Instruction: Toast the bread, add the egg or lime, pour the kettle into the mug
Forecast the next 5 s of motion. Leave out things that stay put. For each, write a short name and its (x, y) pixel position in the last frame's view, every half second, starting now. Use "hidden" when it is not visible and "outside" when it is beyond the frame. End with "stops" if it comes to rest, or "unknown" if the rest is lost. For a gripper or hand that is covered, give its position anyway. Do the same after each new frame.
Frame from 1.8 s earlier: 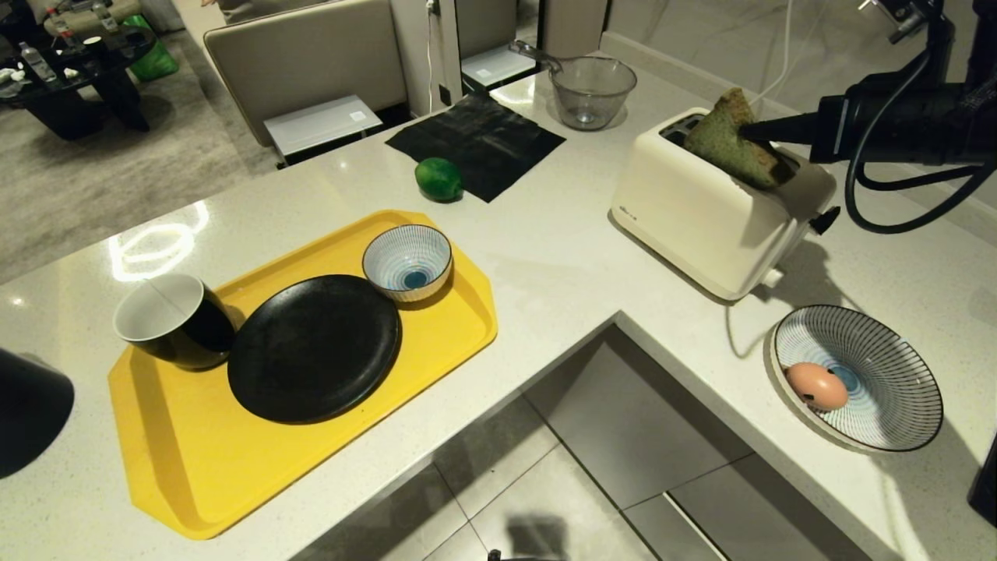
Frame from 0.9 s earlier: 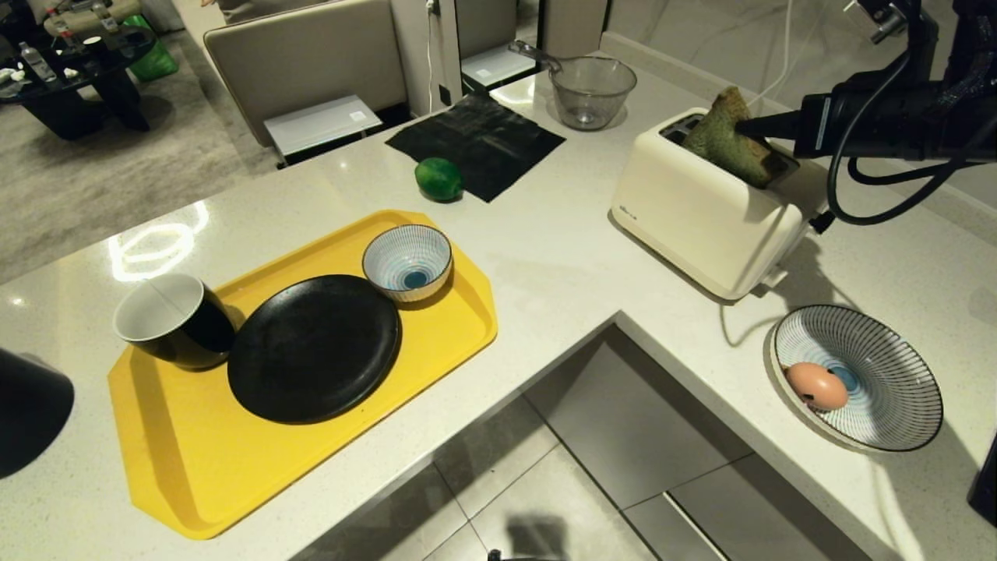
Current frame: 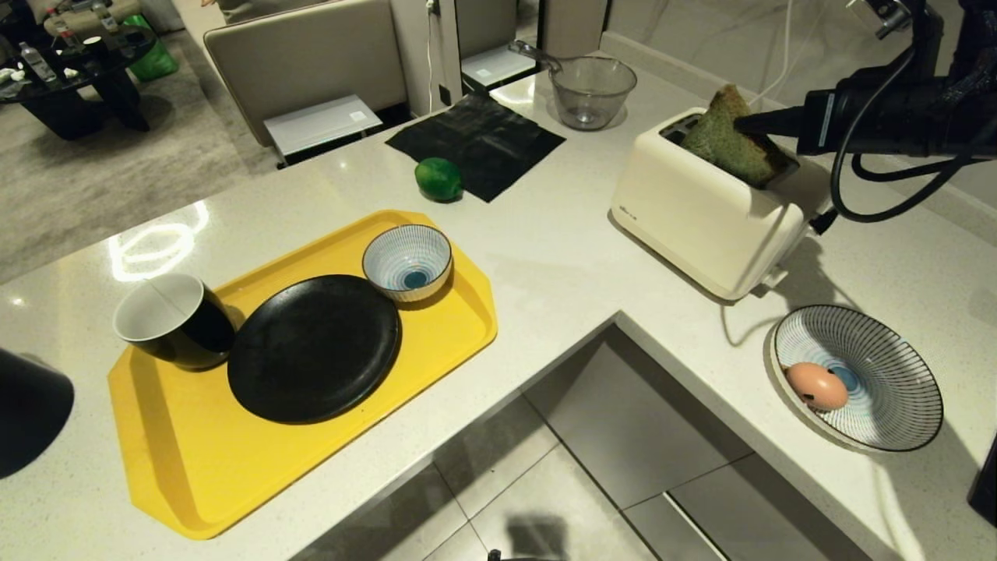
robot's right gripper: (770, 131) (774, 125) (769, 115) (778, 81) (822, 52) (850, 43) (838, 112) (862, 156) (918, 208) (940, 195) (913, 212)

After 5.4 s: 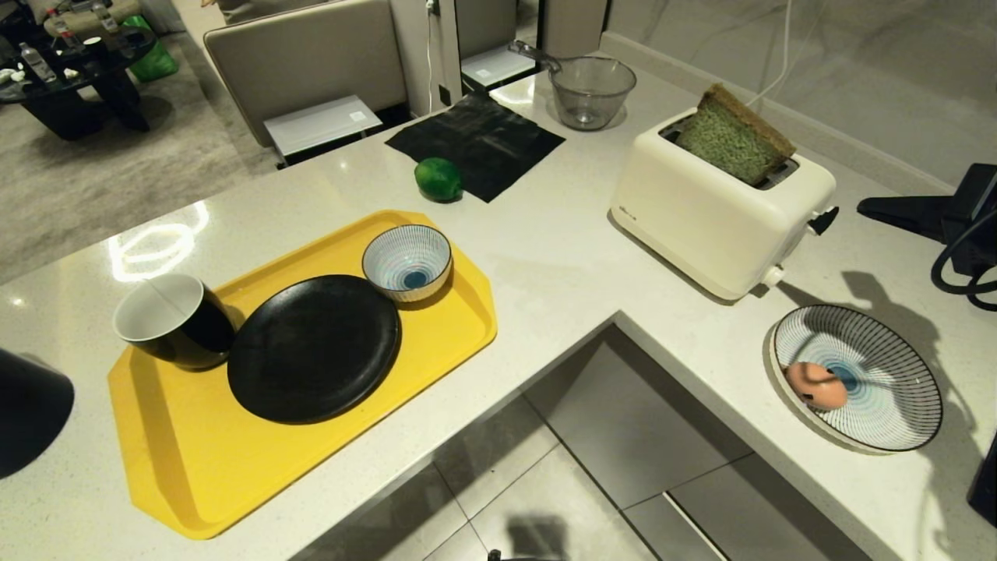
green bread slice: (732, 145) (732, 145) (731, 146) (731, 148) (725, 162) (723, 166) stops
black toaster lever: (824, 220) (824, 220) (822, 222) (820, 224) (809, 237) (804, 242) (800, 245) stops
robot's right gripper: (895, 217) (875, 218) (855, 221) (846, 230) (833, 244) (825, 255) stops

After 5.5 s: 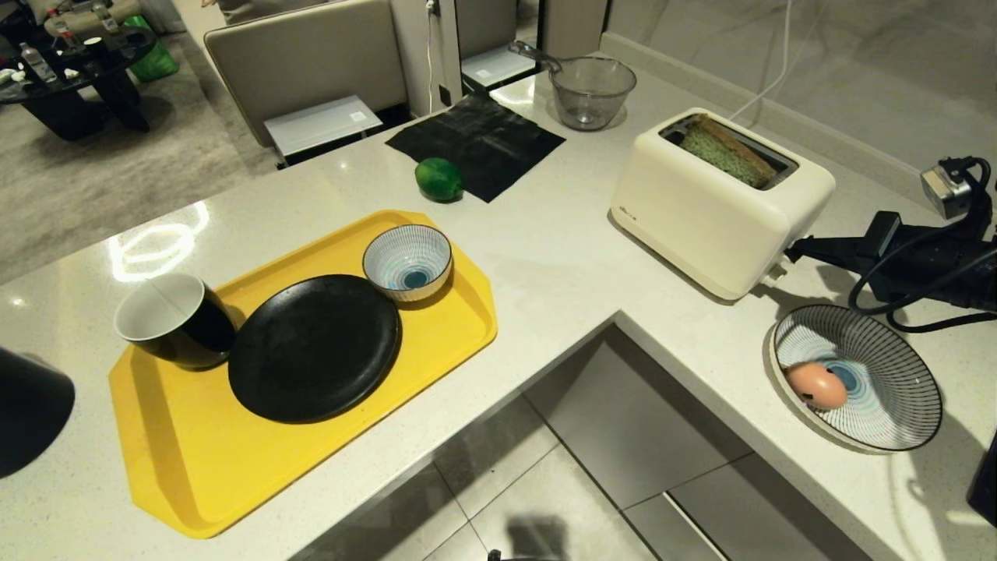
green bread slice: (720, 173) (720, 173) (720, 173) (724, 165) (729, 148) stops
black toaster lever: (796, 249) (796, 249) (796, 249) (804, 241) (819, 224) stops
robot's right gripper: (823, 260) (823, 261) (822, 260) (831, 250) (883, 209) (952, 177) (991, 197) (972, 186) (891, 172) (841, 190) (813, 181)

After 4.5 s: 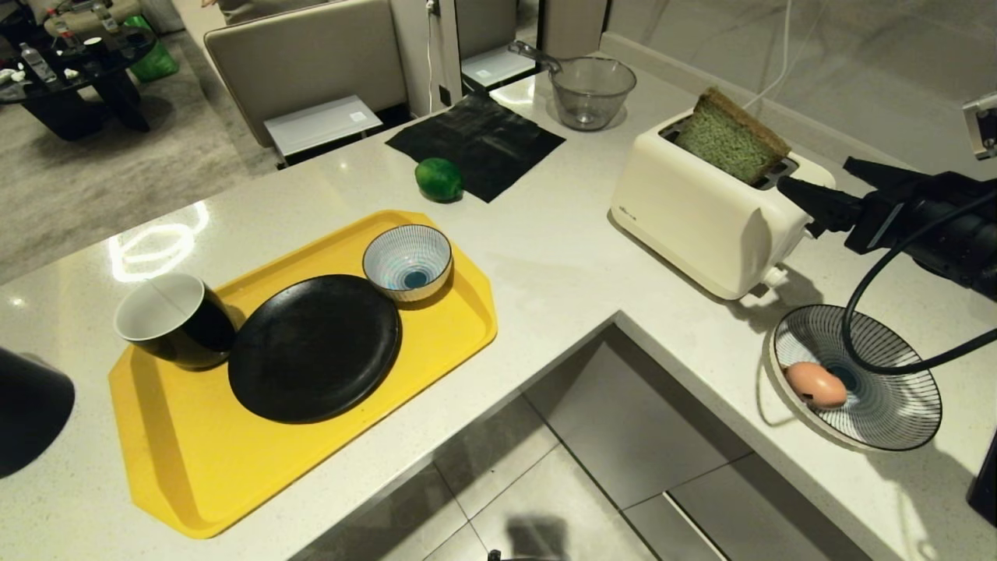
green bread slice: (729, 148) (729, 148) (729, 148) (733, 147) (736, 147) (740, 146) (770, 120) (860, 49) (927, 56) (993, 69) (995, 132)
robot's right gripper: (839, 190) (811, 181) (790, 161) (777, 152) (774, 154) (773, 163) (822, 135) (921, 56) outside outside outside

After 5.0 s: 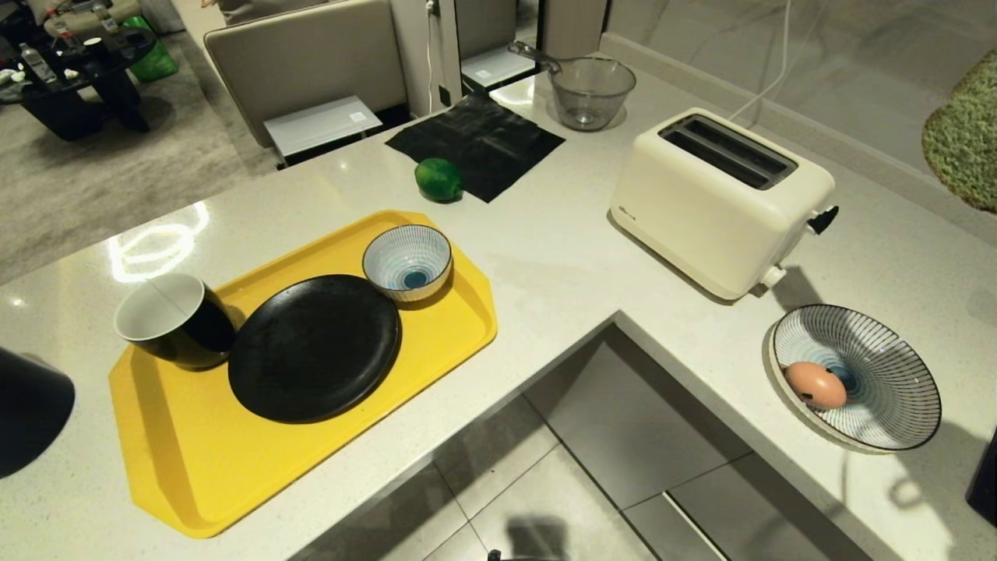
green bread slice: (995, 132) (995, 161) (991, 168) (980, 174) (975, 176) (972, 177) (969, 178) (965, 179) (960, 181) (950, 178) (958, 168)
black toaster lever: (824, 220) (824, 220) (824, 220) (824, 220) (818, 212) (808, 199) (799, 187) (794, 184) hidden hidden hidden

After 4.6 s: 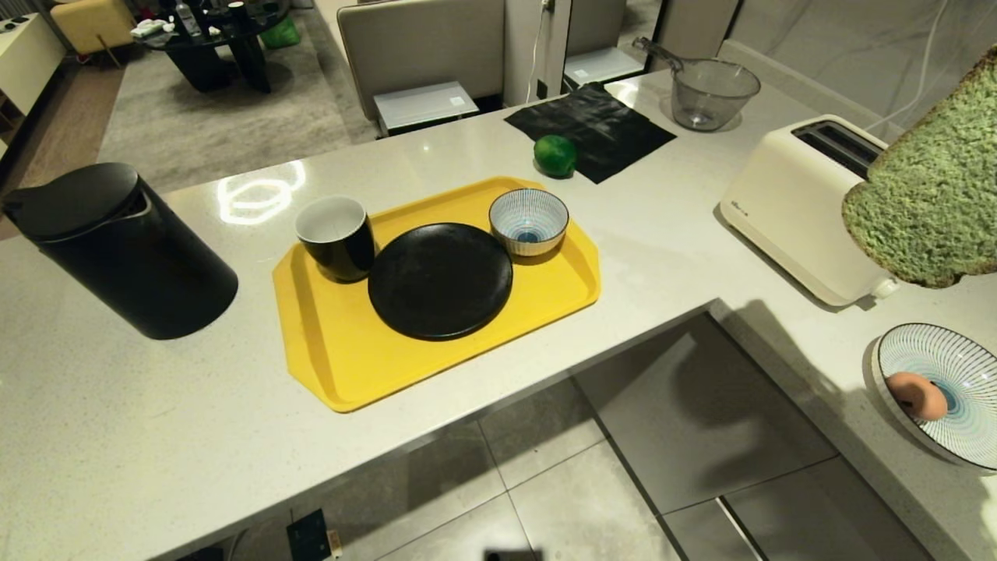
green bread slice: (947, 176) (959, 167) (944, 164) (942, 163) (941, 163) (938, 161) (912, 146) (850, 141) (690, 212) (634, 221) (612, 218)
robot's right gripper: outside outside outside outside outside outside outside (956, 139) (738, 213) (675, 219) (649, 221)

